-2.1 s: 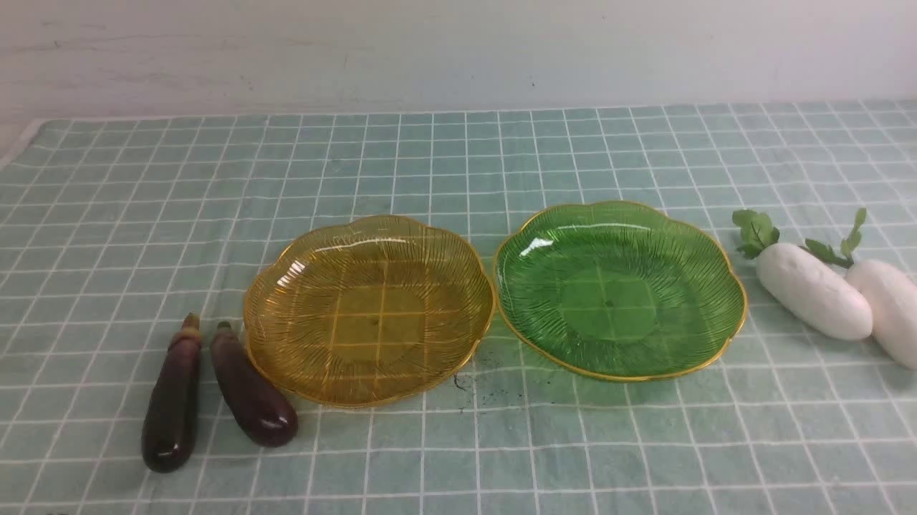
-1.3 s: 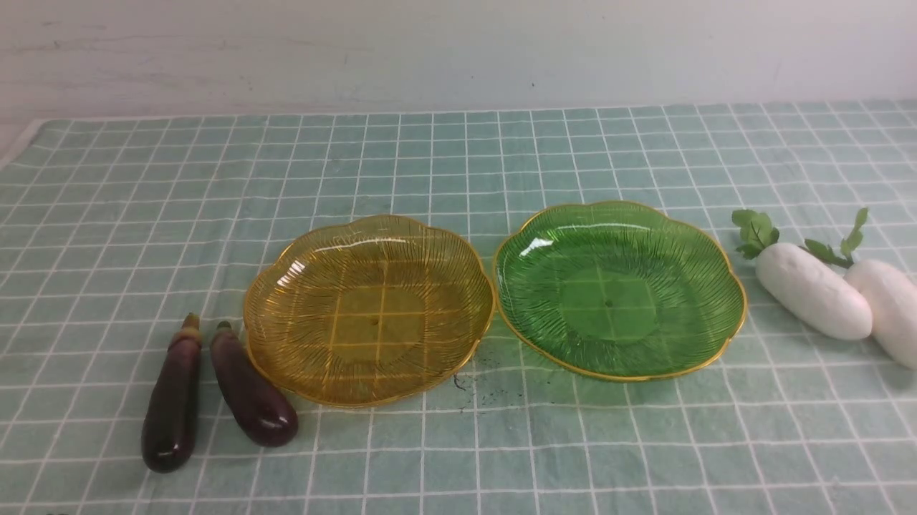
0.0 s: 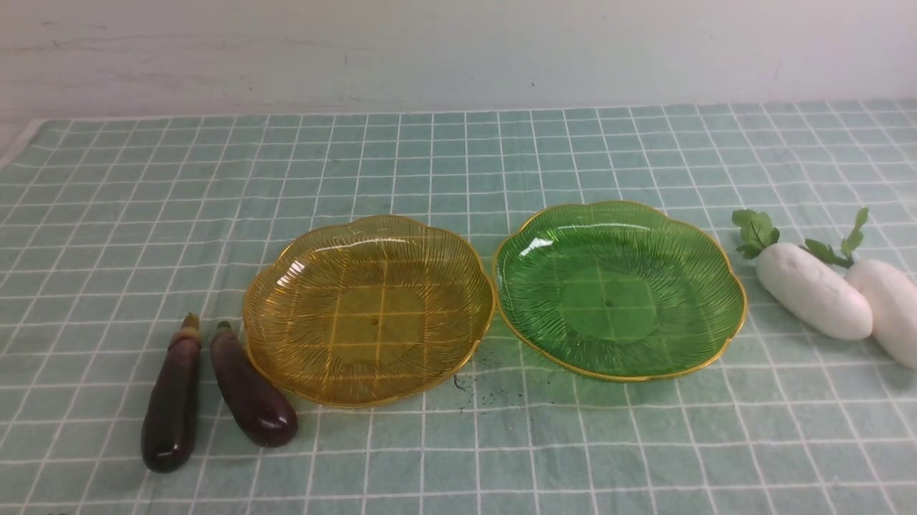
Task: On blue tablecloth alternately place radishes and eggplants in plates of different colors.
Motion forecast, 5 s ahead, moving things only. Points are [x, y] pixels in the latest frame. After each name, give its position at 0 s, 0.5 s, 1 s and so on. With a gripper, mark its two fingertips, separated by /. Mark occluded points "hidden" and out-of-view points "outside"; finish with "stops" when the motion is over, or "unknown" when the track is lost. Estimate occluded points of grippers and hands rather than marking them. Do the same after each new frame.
white radish with green leaves: [808, 286] [808, 286] [808, 286] [808, 286] [808, 286] [808, 286] [808, 286] [815, 286] [821, 287] [800, 263] [726, 250]
robot's left gripper: outside [135, 505]/[135, 505] [106, 475]/[106, 475] [227, 483]/[227, 483] outside outside outside outside outside stops
robot's right gripper: outside outside outside outside [874, 286]/[878, 286] [834, 278]/[880, 266] [800, 280]/[849, 266] [803, 293]/[857, 273] [804, 306]/[854, 287] [821, 254]/[878, 237] [660, 273]/[709, 263]

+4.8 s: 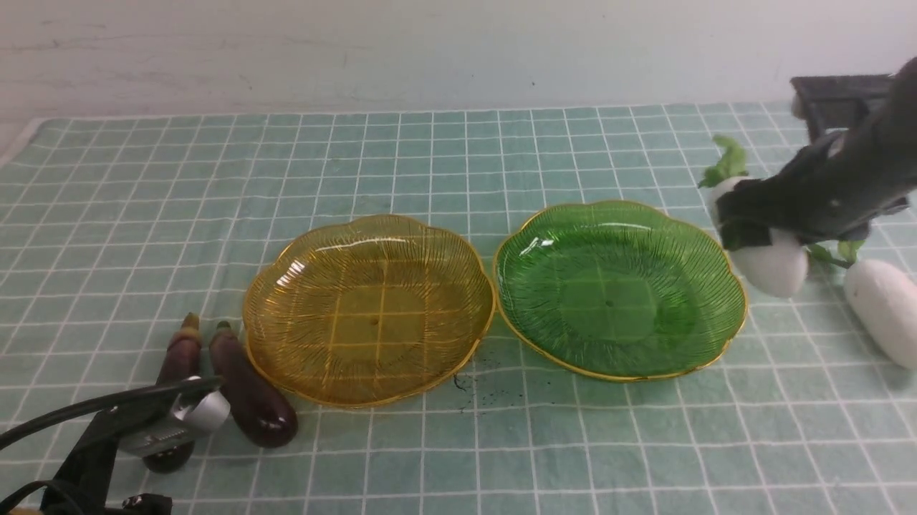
white radish with green leaves: [757, 230] [681, 281] [663, 295] stops
white radish with green leaves: [885, 305] [885, 305] [885, 305] [885, 305] [885, 305] [885, 305] [869, 286] [758, 209] [618, 272] [618, 305] [593, 318]
robot's right gripper: [740, 240]/[795, 235] [651, 295]/[699, 285] [661, 285]/[719, 271] [784, 229]/[854, 202] [896, 255]/outside [869, 315]/outside [873, 319]/outside [744, 229]/[790, 242] [607, 300]/[648, 287] [618, 293]/[667, 280] [653, 163]/[710, 151]

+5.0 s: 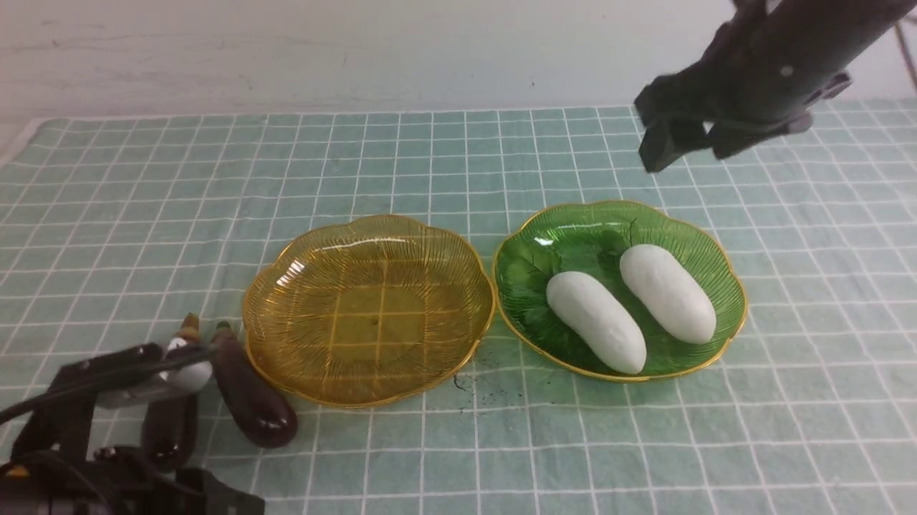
dark purple eggplant: [173, 401] [173, 401] [173, 401] [168, 398] [168, 402] [261, 340] [349, 314] [405, 326] [418, 335] stops
robot's left gripper: outside [129, 420]/[167, 407] [161, 402]/[196, 392] [157, 413]/[199, 405] [114, 437]/[157, 434] [194, 321]/[234, 308] [355, 324]/[387, 314] [364, 312]/[408, 296] [189, 262]/[190, 262] [150, 355]/[158, 353] [157, 354]/[202, 340]
robot's right gripper: [653, 163]/[710, 151] [766, 297]/[825, 280] [778, 391]/[834, 371] [778, 390]/[833, 370] [778, 390]/[833, 370] [759, 394]/[814, 377] [758, 394]/[813, 377] [753, 384]/[807, 367] stops

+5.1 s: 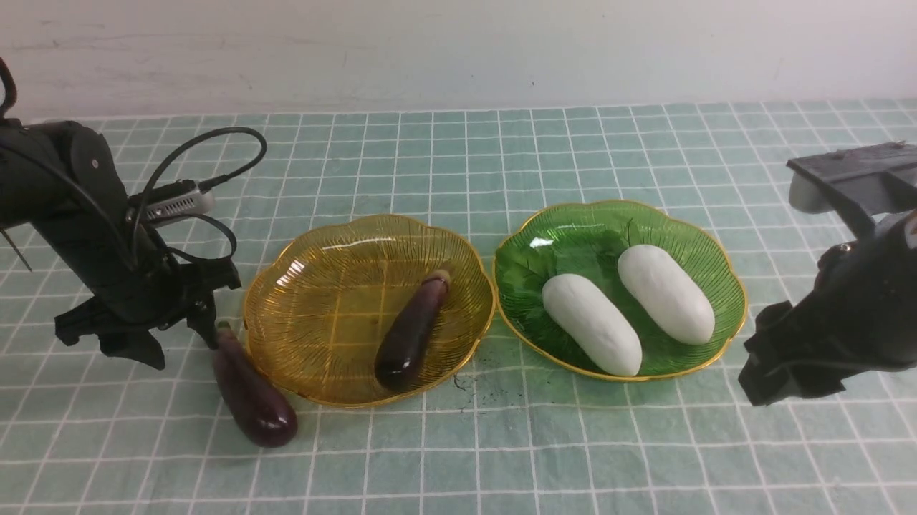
purple eggplant with green stem: [252, 391] [252, 391] [236, 398] [199, 413] [154, 364] [298, 283] [341, 320] [324, 316] stops
robot's left gripper: [167, 357]/[211, 341] [184, 345]/[226, 328] [196, 357]/[236, 339] [197, 363]/[221, 355] [107, 300]/[135, 296] [311, 214]/[332, 218] [356, 247]/[382, 255] [340, 218]/[377, 227] [371, 212]/[371, 212] [380, 213]/[380, 213] [380, 213]/[380, 213]
robot's right gripper: [755, 388]/[809, 370] [755, 388]/[808, 370] [755, 388]/[809, 370] [755, 388]/[809, 370] [755, 388]/[808, 370] [753, 384]/[806, 366] [749, 378]/[802, 359] [748, 375]/[801, 357] [787, 393]/[808, 384] outside outside

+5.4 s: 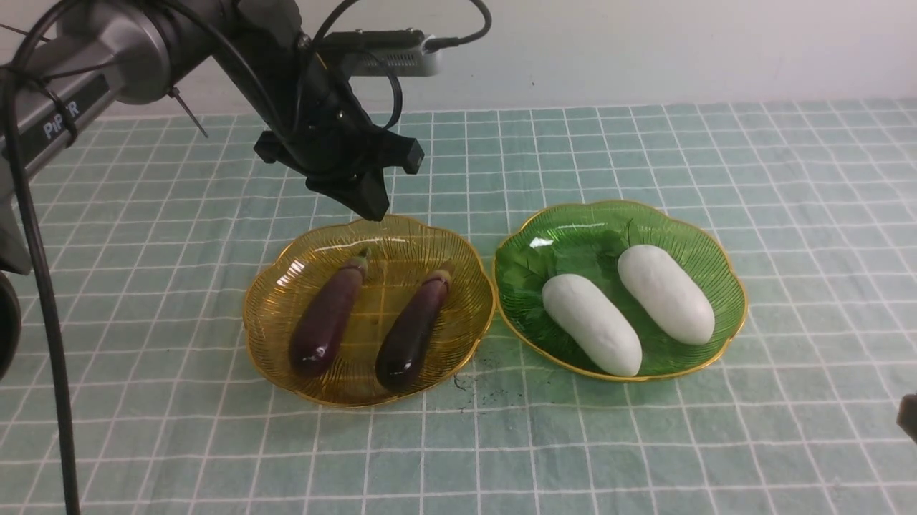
robot's left gripper: [380, 213]/[380, 213] [380, 213]/[380, 213] [380, 213]/[380, 213] [387, 208]/[387, 208] [362, 163]/[362, 163] [155, 369]/[155, 369] [28, 375]/[28, 375] outside [67, 461]/[67, 461] outside outside

